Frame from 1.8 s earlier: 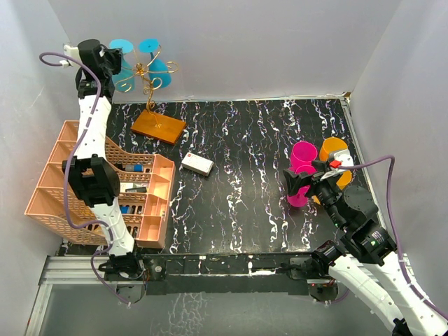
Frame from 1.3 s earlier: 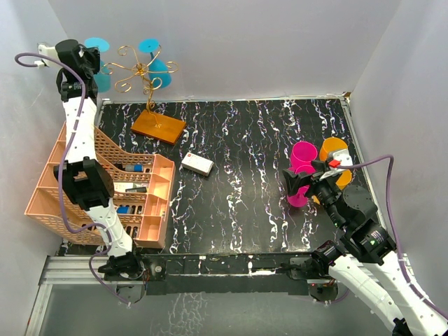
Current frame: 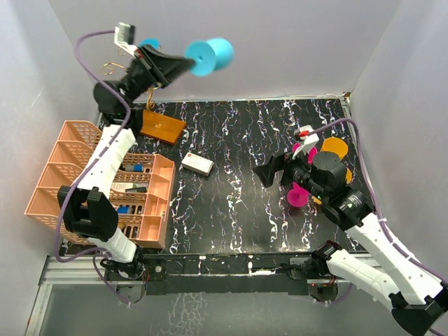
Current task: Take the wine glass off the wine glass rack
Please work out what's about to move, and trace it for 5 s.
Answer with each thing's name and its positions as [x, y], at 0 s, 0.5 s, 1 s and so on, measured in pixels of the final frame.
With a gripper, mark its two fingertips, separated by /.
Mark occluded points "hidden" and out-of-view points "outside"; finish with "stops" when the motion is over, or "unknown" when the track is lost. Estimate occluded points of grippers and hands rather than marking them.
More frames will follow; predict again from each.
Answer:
light blue wine glass: [212, 56] [223, 84] [233, 113] [242, 132] [250, 136] [262, 137] [290, 119] [292, 119] [262, 143] [260, 164] [273, 162]
robot's left gripper: [193, 58]/[193, 58] [199, 113]/[198, 114] [206, 127]/[205, 127] [211, 130]/[210, 130] [211, 127]/[210, 127] [220, 126]/[210, 125] [218, 128]/[209, 131] [205, 127]/[213, 129] [191, 128]/[204, 132] [183, 134]/[199, 141] [183, 136]/[199, 143]
robot's right gripper: [255, 167]/[277, 159] [248, 143]/[267, 139] [264, 131]/[265, 128] [267, 131]/[261, 128] [271, 131]/[270, 131] [279, 144]/[278, 143] [292, 109]/[292, 109] [299, 119]/[300, 119] [255, 134]/[256, 133] [254, 162]/[255, 162] [265, 155]/[266, 155]

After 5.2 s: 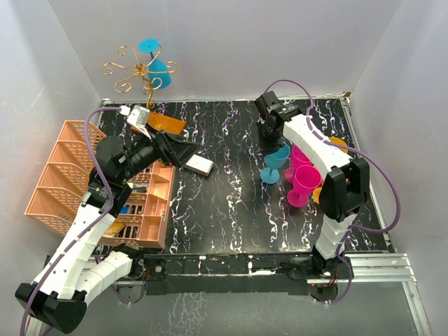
robot's left gripper: [184, 136]/[200, 143] [185, 137]/[202, 143] [189, 129]/[205, 135] [194, 128]/[210, 130] [183, 101]/[205, 100] [147, 79]/[162, 63] [135, 50]/[145, 33] [135, 54]/[144, 42] [139, 53]/[145, 43] [140, 49]/[145, 40] [141, 48]/[145, 40]
robot's right gripper: [265, 154]/[266, 154] [265, 153]/[266, 153] [256, 152]/[274, 151] [261, 151]/[286, 148] [285, 149]/[313, 146] [288, 151]/[316, 148] stops

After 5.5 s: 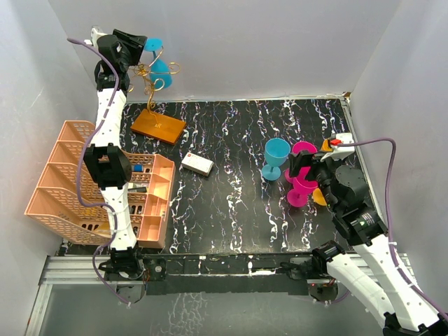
blue wine glass: [159, 66] [167, 66] [165, 66] [156, 67] [157, 68] [155, 64] [148, 58] [141, 53] [142, 49] [151, 39] [160, 28]
robot's left gripper: [143, 47]/[146, 38] [150, 46]/[153, 40] [151, 47]/[152, 44] [149, 45]/[150, 44] [149, 45]/[149, 44] [145, 45]/[146, 44] [140, 39]/[140, 38] [125, 39]/[125, 38] [127, 29]/[127, 28] [136, 22]/[136, 21] [144, 16]/[144, 15]
robot's right gripper: [290, 153]/[318, 151] [291, 153]/[319, 150] [292, 152]/[320, 150] [292, 152]/[320, 150] [291, 152]/[320, 150] [290, 153]/[318, 151] [288, 154]/[316, 152] [288, 154]/[316, 152] [286, 155]/[314, 152] [285, 155]/[312, 152] [282, 154]/[309, 151]

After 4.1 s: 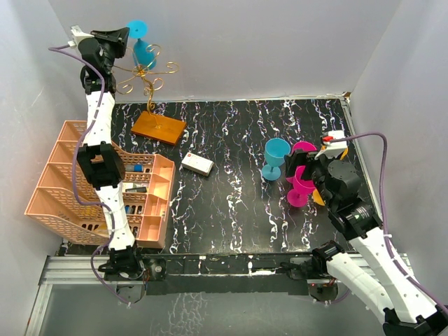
blue wine glass: [143, 48] [152, 37] [161, 26] [191, 52] [209, 88] [216, 111] [230, 125] [245, 140] [266, 146] [269, 169] [261, 190]
robot's left gripper: [128, 29]/[128, 28] [136, 21]/[136, 20] [144, 14]/[144, 13] [170, 17]/[169, 16] [185, 77]/[184, 76] [187, 102]/[186, 102] [196, 107]/[195, 107] [209, 114]/[199, 114] [210, 115]/[205, 117] [204, 116]/[206, 112] [199, 119]/[203, 116]
robot's right gripper: [286, 155]/[314, 152] [284, 155]/[312, 153] [282, 153]/[308, 151] [270, 150]/[294, 149] [248, 145]/[266, 145] [244, 128]/[245, 125] [254, 134]/[253, 134] [265, 152]/[264, 151] [276, 156]/[276, 155] [272, 180]/[273, 179] [263, 192]/[263, 192]

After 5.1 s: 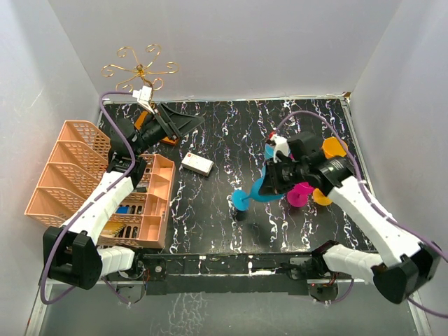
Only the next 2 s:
blue wine glass: [260, 192] [276, 188] [279, 187] stops
robot's right gripper: [259, 192]/[260, 192] [267, 187]/[268, 187] [271, 185]/[272, 185] [266, 187]/[273, 185] [255, 173]/[281, 166]

